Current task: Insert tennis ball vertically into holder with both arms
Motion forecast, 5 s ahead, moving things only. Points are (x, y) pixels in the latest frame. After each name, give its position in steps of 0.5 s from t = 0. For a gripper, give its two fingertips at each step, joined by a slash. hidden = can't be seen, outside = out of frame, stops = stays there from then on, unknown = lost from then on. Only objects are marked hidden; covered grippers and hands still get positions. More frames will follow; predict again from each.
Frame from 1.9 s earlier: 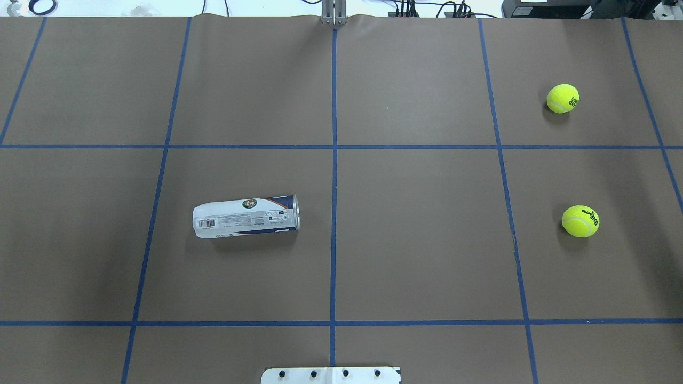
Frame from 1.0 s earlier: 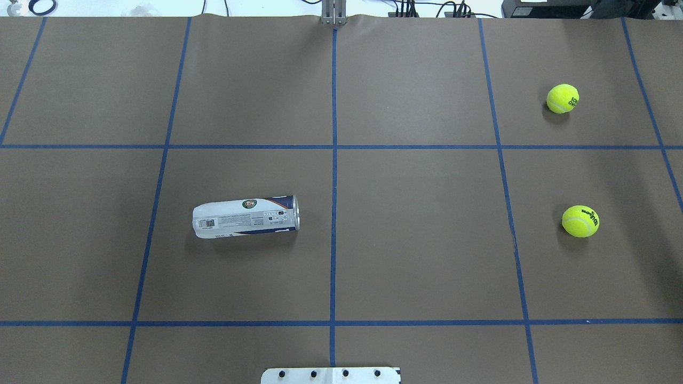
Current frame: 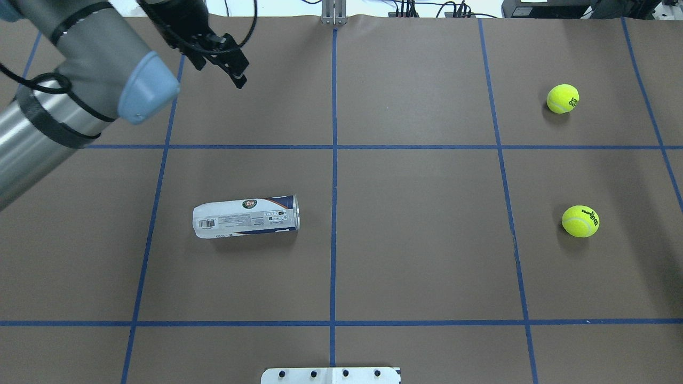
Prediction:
white tennis ball can: (246, 217) (246, 217) (246, 217) (246, 217) (246, 217) (246, 217) (246, 216) (246, 215) (245, 214) (250, 209) (259, 198)
robot's left gripper: (205, 69)/(242, 87) (277, 93)/(296, 129) (295, 139)/(303, 178) (285, 163)/(291, 202) (287, 183)/(291, 223) (288, 194)/(291, 234) (289, 199)/(292, 238) (288, 198)/(290, 237) (285, 199)/(288, 237) (285, 200)/(288, 237) (294, 194)/(297, 226)

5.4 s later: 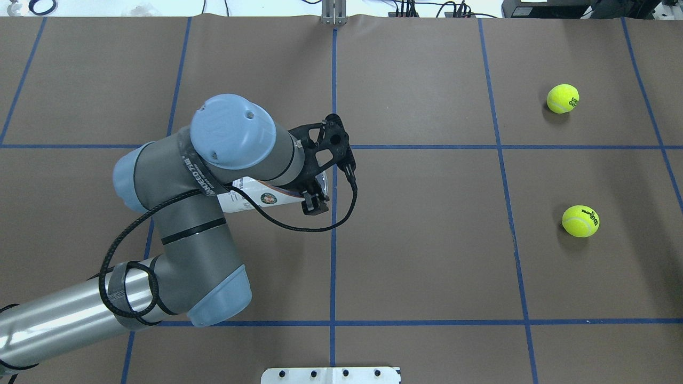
white tennis ball can: (267, 189) (290, 156) (313, 123) (319, 114) (318, 126) (323, 133) (322, 136) (321, 139) stops
robot's left gripper: (313, 164)/(323, 198) (348, 108)/(372, 139) (337, 78)/(364, 102) (303, 67)/(330, 87) (307, 94)/(333, 112) (313, 102)/(339, 120) (312, 103)/(338, 121) (307, 103)/(339, 125) (308, 99)/(341, 122) (284, 74)/(319, 100) (246, 99)/(284, 122)

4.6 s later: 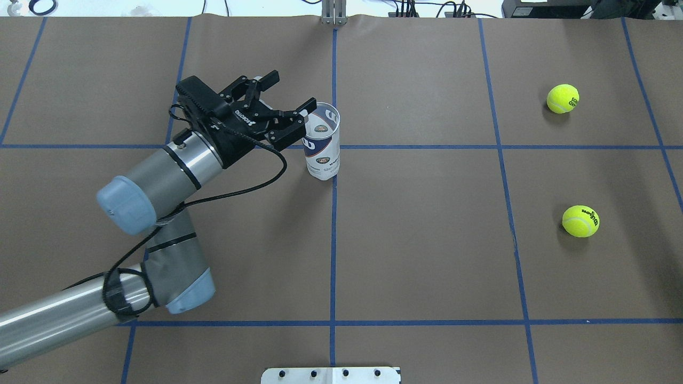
robot's left gripper: (277, 76)/(312, 102) (245, 104)/(283, 126) (253, 152)/(289, 167) (264, 164)/(299, 178) stops
robot's right gripper: outside outside outside outside (682, 148)/outside (613, 161)/(653, 165) (581, 188)/(619, 187) (569, 207)/(607, 203) (565, 214)/(602, 209) (561, 216)/(598, 211) (559, 216)/(593, 212)

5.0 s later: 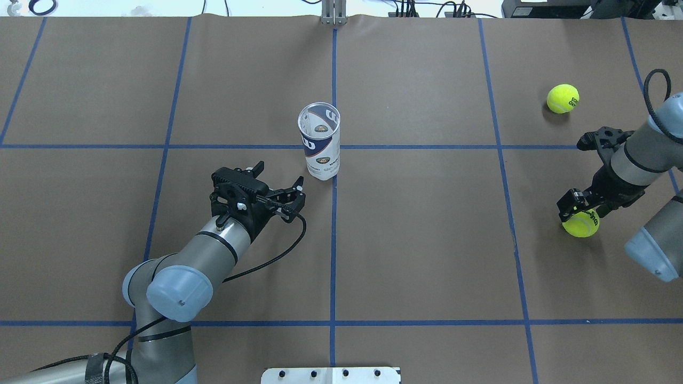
yellow Wilson tennis ball: (581, 221) (580, 221) (578, 219) (569, 203) (536, 159) (504, 116) (472, 94) (448, 79) (436, 73) (425, 72) (416, 69)
robot's left gripper: (263, 164)/(299, 178) (264, 165)/(300, 179) (265, 165)/(301, 179) (264, 165)/(300, 179) (267, 169)/(303, 183) (274, 170)/(312, 185) (295, 165)/(332, 180) (292, 150)/(330, 164) (294, 147)/(331, 160) (297, 147)/(334, 161) (305, 146)/(342, 160)
robot's right gripper: (559, 216)/(593, 212) (560, 217)/(592, 213) (561, 217)/(589, 214) (558, 202)/(584, 199) (533, 148)/(559, 149) (487, 107)/(514, 113) (452, 83)/(480, 93) (432, 68)/(460, 80) (420, 63)/(449, 76) (407, 62)/(436, 75) (400, 58)/(430, 72)

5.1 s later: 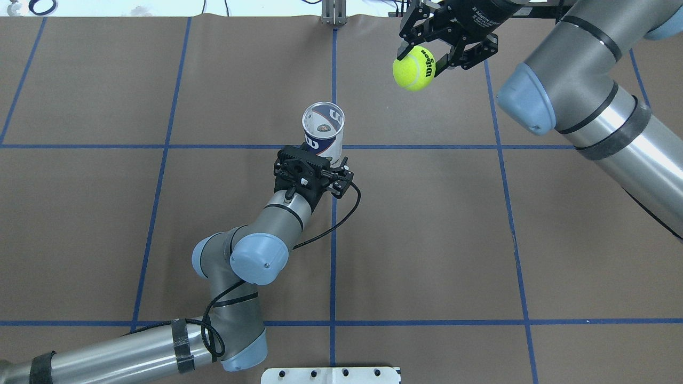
white tennis ball can: (323, 140) (323, 139) (322, 139) (324, 136) (328, 131) (329, 129) (329, 128) (330, 126) (329, 122) stops
yellow Wilson tennis ball: (414, 68) (401, 72) (387, 76) (378, 78) (363, 81) (351, 81) (339, 82) (331, 89) (330, 106) (329, 115) (329, 114)
robot's left gripper: (306, 145)/(343, 159) (305, 143)/(342, 156) (305, 141)/(342, 154) (309, 136)/(346, 149) (315, 133)/(346, 143) (320, 128)/(346, 137) (320, 126)/(346, 135) (320, 126)/(346, 135) (320, 126)/(346, 134) (318, 121)/(344, 130) (318, 120)/(344, 129)
robot's right gripper: (398, 57)/(428, 72) (386, 59)/(416, 74) (370, 65)/(401, 80) (361, 66)/(393, 80) (348, 69)/(380, 84) (326, 70)/(359, 83) (318, 69)/(349, 82) (310, 63)/(354, 82) (312, 61)/(358, 80) (395, 34)/(437, 45) (507, 43)/(544, 37)

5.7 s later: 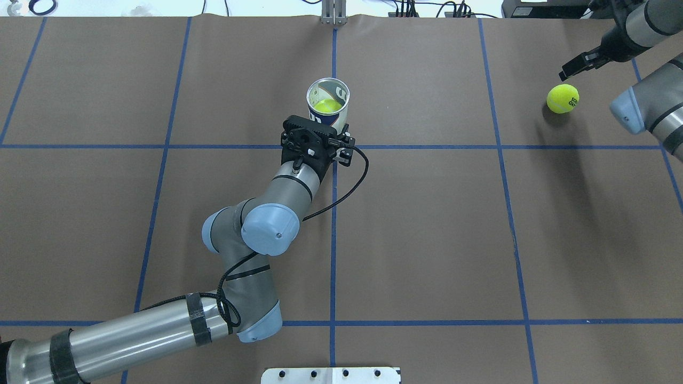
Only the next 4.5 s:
yellow Roland Garros tennis ball: (562, 98) (562, 98) (563, 98) (562, 88) (542, 64) (473, 43) (402, 44) (341, 49) (325, 73) (330, 80)
robot's right gripper: (558, 76)/(588, 65) (553, 91)/(583, 79) (545, 103)/(575, 91) (547, 99)/(568, 90) (533, 63)/(555, 58) (460, 37)/(484, 42) (379, 34)/(407, 47) (322, 40)/(353, 56) (308, 66)/(340, 81) (313, 72)/(344, 86)

